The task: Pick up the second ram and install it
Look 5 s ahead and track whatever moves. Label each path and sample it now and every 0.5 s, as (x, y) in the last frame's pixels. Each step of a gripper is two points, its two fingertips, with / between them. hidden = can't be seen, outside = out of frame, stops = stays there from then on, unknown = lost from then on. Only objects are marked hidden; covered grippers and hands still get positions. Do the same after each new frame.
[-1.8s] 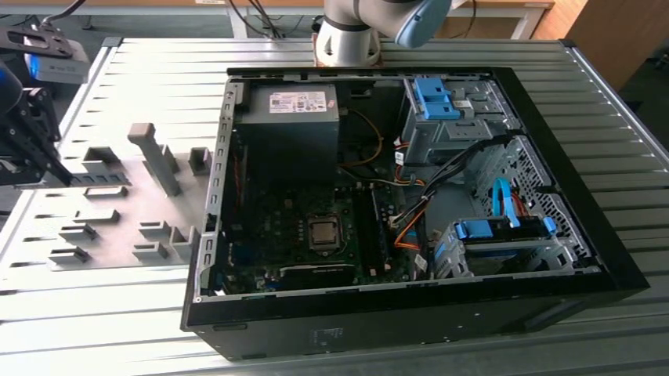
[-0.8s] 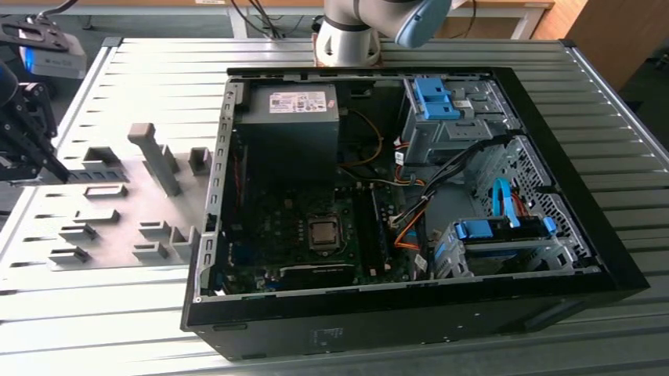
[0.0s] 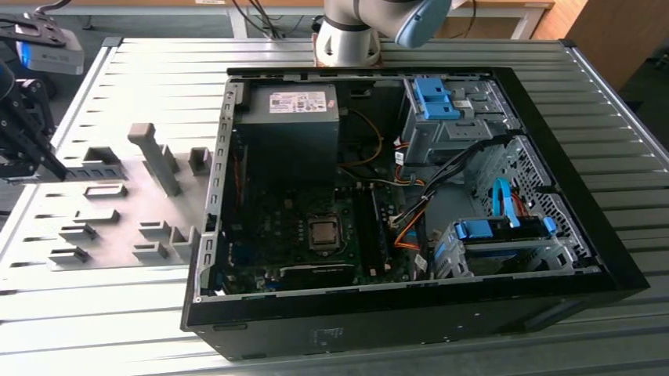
green RAM stick: (65, 174) (63, 172) (61, 171) (59, 169) (57, 167) (55, 165) (52, 163) (50, 161) (48, 159) (46, 157) (43, 154)
gripper: (61, 178)/(60, 181) (60, 176)/(58, 179) (58, 174)/(57, 177) (56, 173)/(55, 176) (54, 171)/(53, 174) (53, 169)/(51, 172) (51, 167)/(49, 170) (49, 165)/(48, 168) (47, 163)/(46, 166) (45, 161)/(44, 164) (43, 158)/(41, 161)

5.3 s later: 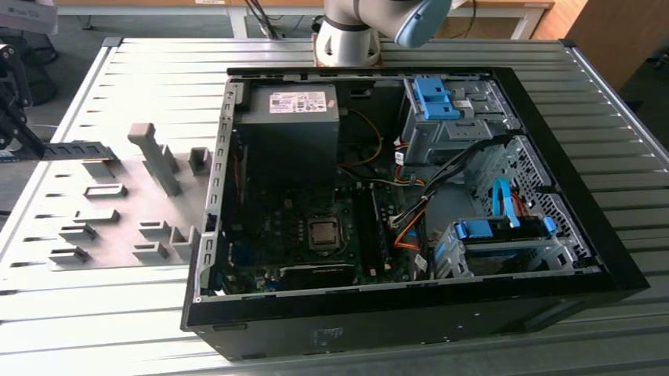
green RAM stick: (42, 151) (38, 149) (35, 145) (31, 142) (28, 139) (25, 135) (22, 132) (20, 129) (17, 126) (13, 122) (10, 118)
gripper: (41, 157)/(40, 160) (38, 154)/(37, 157) (35, 150)/(33, 153) (32, 147)/(30, 150) (29, 144)/(28, 147) (27, 141)/(25, 144) (24, 138)/(22, 141) (21, 135)/(19, 138) (18, 132)/(16, 135) (15, 128)/(13, 132) (12, 125)/(10, 128)

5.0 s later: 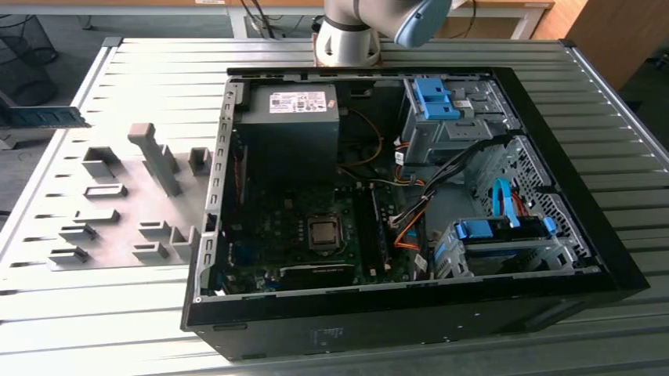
green RAM stick: (10, 118) (8, 115) (6, 112) (4, 109) (2, 106) (1, 103) (0, 101) (0, 98) (0, 95) stops
gripper: (12, 125)/(10, 128) (9, 122)/(7, 125) (7, 119)/(5, 123) (4, 117)/(2, 120) (2, 114)/outside outside outside outside outside outside outside

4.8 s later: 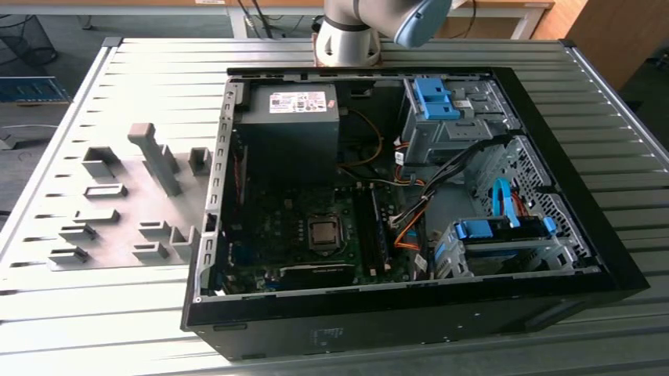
green RAM stick: (0, 91) (0, 89) (0, 87) (0, 85) (0, 82) (0, 80) (0, 78) (0, 76) (0, 73) stops

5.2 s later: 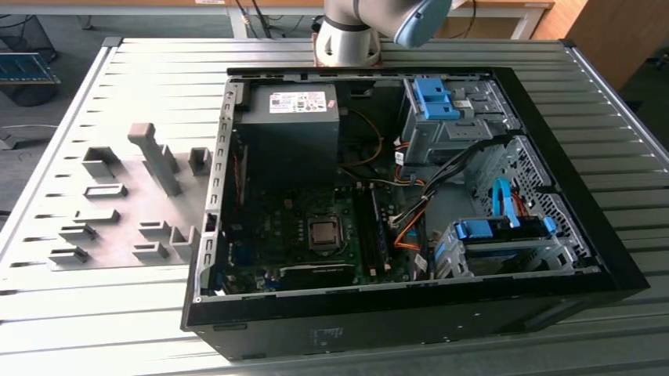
green RAM stick: (0, 68) (0, 65) (0, 63) (0, 60) (8, 60) (17, 61) (27, 61) (37, 62) (49, 62) (57, 62) (63, 63)
gripper: outside outside outside outside outside outside (16, 73)/(13, 76) (41, 74)/(40, 77) (53, 74)/(51, 77) (60, 74)/(58, 77) (69, 74)/(68, 77)

